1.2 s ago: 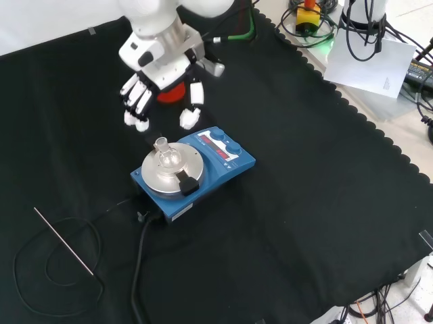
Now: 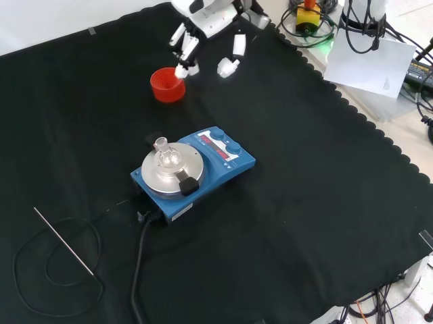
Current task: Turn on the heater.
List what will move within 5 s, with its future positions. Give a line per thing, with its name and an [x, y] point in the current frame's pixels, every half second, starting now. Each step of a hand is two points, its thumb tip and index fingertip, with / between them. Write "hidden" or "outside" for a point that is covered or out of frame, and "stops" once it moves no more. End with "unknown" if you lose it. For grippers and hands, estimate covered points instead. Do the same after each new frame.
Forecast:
five-fingered robot hand: [223, 72]/[181, 74] [237, 63]/[199, 69] [245, 63]/[209, 73] [247, 70]/[215, 87] [248, 81]/[218, 104] [252, 89]/[224, 116] [257, 94]/[230, 124] [259, 98]/[234, 129] [260, 102]/[235, 134] [260, 106]/[235, 138] [260, 108]/[235, 140]

